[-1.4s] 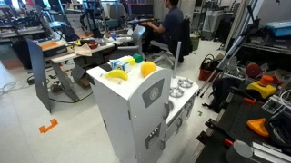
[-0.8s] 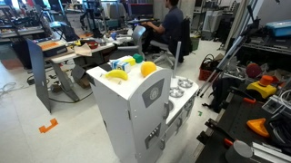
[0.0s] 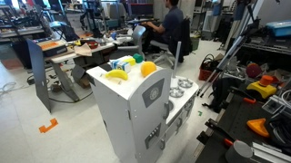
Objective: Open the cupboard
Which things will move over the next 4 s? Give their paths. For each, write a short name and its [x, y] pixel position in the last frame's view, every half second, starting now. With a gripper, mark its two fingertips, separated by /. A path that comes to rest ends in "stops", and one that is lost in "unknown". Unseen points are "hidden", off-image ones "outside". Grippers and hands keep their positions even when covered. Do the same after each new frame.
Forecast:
gray arched cupboard door: [151, 115] [151, 115] [151, 115] [151, 115] [151, 115] [151, 115] [153, 117] [163, 128] [164, 137]
gripper: [238, 20]/[218, 16] [201, 43]/[179, 43] [191, 54]/[170, 55] [187, 58]/[167, 61] [183, 61]/[163, 66] [178, 63]/[158, 68] [185, 65]/[164, 73] [210, 58]/[182, 74] [222, 50]/[193, 68]

